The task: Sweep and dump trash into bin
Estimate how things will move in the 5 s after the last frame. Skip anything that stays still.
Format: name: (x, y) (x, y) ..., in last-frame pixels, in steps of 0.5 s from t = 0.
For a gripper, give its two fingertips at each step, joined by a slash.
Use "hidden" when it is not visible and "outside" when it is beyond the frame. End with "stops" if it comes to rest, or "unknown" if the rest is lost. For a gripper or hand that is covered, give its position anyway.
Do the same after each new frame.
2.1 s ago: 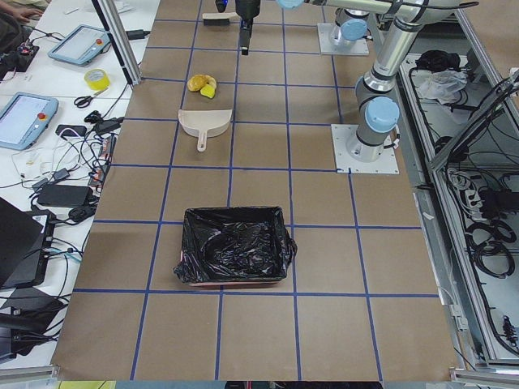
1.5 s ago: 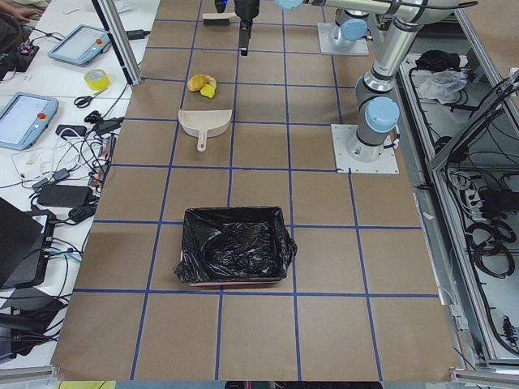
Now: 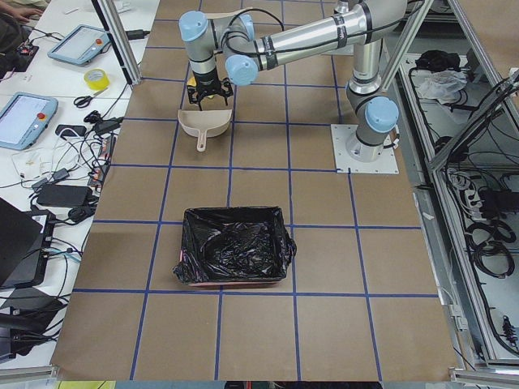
hand brush with black bristles: (225, 17) (225, 17) (225, 17) (225, 17) (225, 17) (223, 18) (219, 20) (212, 29) (214, 43) (217, 56) (218, 61)
robot's left gripper: (203, 110)/(226, 104) (198, 127)/(221, 125) (195, 135)/(217, 132) (189, 137)/(212, 135) (189, 138)/(212, 135) (192, 140)/(212, 137) (194, 140)/(212, 138) (198, 141)/(211, 140) stops
robot's right gripper: outside (238, 3)/outside (242, 15)/(240, 6) (244, 17)/(242, 10) (244, 17)/(243, 13) (243, 16)/(243, 13) (239, 21)/(239, 18) (232, 32)/(232, 29) (232, 47)/(233, 43) (239, 57)/(239, 54) (240, 63)/(241, 59)

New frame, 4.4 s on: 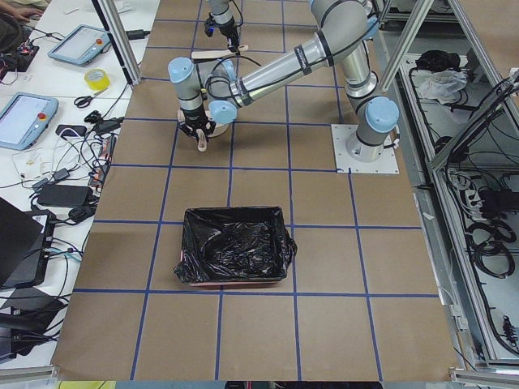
hand brush with black bristles: (217, 56) (218, 60) (219, 64) (220, 70) (219, 78) (217, 86) (217, 93) (221, 100) (224, 106) (222, 92) (220, 83)
yellow sponge piece: hidden hidden hidden hidden hidden hidden (211, 112) (214, 116) (217, 121) stops
robot's right gripper: (238, 56)/(239, 53) (240, 63)/(241, 59) (238, 67)/(239, 63) (238, 72)/(239, 69) (236, 81)/(237, 77) (235, 89)/(235, 85) (234, 96)/(234, 93) (242, 105)/(242, 102) (244, 112)/(244, 109) (240, 105)/(240, 101) (234, 86)/(234, 82)

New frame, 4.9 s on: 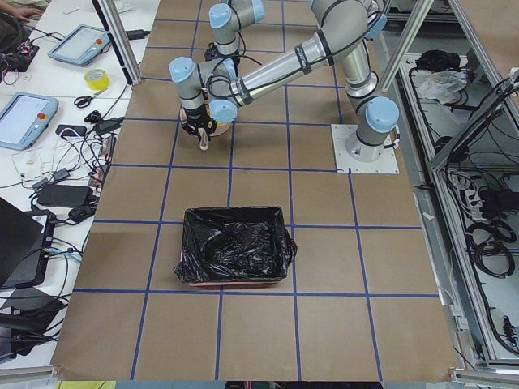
beige dustpan: (206, 125) (206, 125) (206, 125) (206, 125) (206, 125) (206, 125) (206, 125) (206, 125) (207, 124) (207, 123) (220, 137)
hand brush with black bristles: (220, 82) (219, 87) (218, 92) (217, 97) (221, 102) (223, 102) (219, 88) (215, 74) (214, 50) (213, 25) (217, 17)
yellow sponge piece: (217, 121) (217, 121) (217, 121) (217, 121) (217, 121) (217, 121) (217, 121) (217, 121) (218, 120) (220, 120) (233, 136)
robot's left gripper: (202, 141)/(209, 140) (202, 141)/(209, 140) (202, 141)/(209, 140) (202, 141)/(209, 140) (202, 141)/(209, 140) (202, 141)/(209, 140) (202, 141)/(210, 140) (202, 141)/(210, 140) (202, 139)/(210, 138) (205, 143)/(213, 142) (213, 164)/(222, 163)
robot's right gripper: (237, 91)/(237, 87) (232, 82)/(231, 78) (232, 89)/(232, 85) (236, 99)/(237, 95) (243, 109)/(243, 106) (244, 112)/(244, 108) (239, 104)/(240, 100) (233, 80)/(233, 76) (230, 43)/(230, 40) (233, 23)/(234, 21) (236, 12)/(236, 10)

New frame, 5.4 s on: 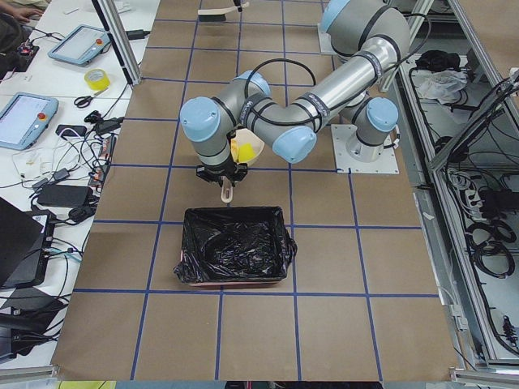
beige dustpan: (233, 152) (238, 182) (243, 212) (246, 238) (239, 246) (234, 250) (230, 254) (228, 256) (229, 257) (231, 256) (233, 254)
orange-brown bread roll: hidden hidden hidden (226, 226) (220, 230) (218, 230) (227, 228) (248, 227) (254, 227) (257, 228) (259, 229)
pale curved croissant: (231, 150) (233, 179) (236, 208) (236, 232) (231, 239) (228, 244) (229, 244) (235, 238) (244, 238) (253, 240) (259, 241)
yellow sponge piece: (246, 152) (248, 184) (250, 216) (250, 243) (242, 253) (237, 258) (237, 258) (243, 250) (245, 248) stops
robot's left gripper: (223, 185)/(233, 185) (229, 215)/(240, 216) (217, 243)/(228, 247) (204, 261)/(214, 267) (193, 264)/(202, 271) (186, 266)/(194, 273) (184, 261)/(192, 269) (186, 258)/(194, 266) (183, 255)/(191, 263) (185, 250)/(193, 258) (199, 237)/(208, 244)
robot's right gripper: (240, 13)/(240, 10) (242, 14)/(242, 11) (244, 15)/(244, 12) (244, 14)/(244, 12) (245, 16)/(245, 13) (246, 16)/(246, 13) (246, 17)/(246, 12) (245, 16)/(245, 11) (239, 4)/outside outside outside

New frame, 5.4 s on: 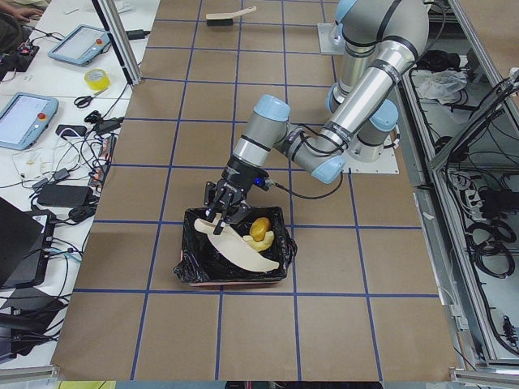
beige dustpan: (238, 248) (241, 236) (243, 223) (231, 188) (219, 153) (208, 118) stops
robot's left gripper: (206, 228)/(215, 235) (213, 222)/(222, 228) (207, 211)/(216, 218) (196, 172)/(206, 177) (197, 137)/(207, 140) (197, 134)/(206, 135) (194, 133)/(202, 133) (192, 137)/(200, 137) (193, 140)/(201, 140) (194, 136)/(201, 136) (193, 134)/(202, 135)

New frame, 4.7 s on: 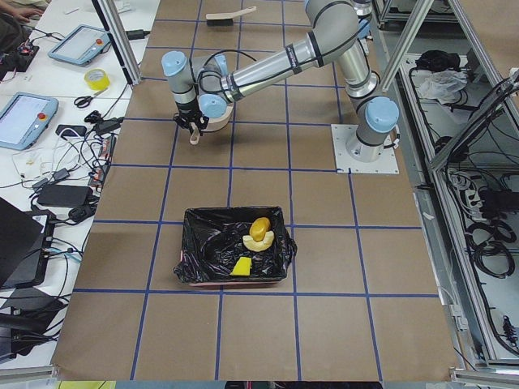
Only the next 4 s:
robot's left gripper: (194, 135)/(201, 135) (190, 133)/(201, 133) (192, 109)/(201, 109) (202, 80)/(213, 78) (217, 59)/(234, 51) (236, 51)/(249, 38) (235, 51)/(244, 37) stops

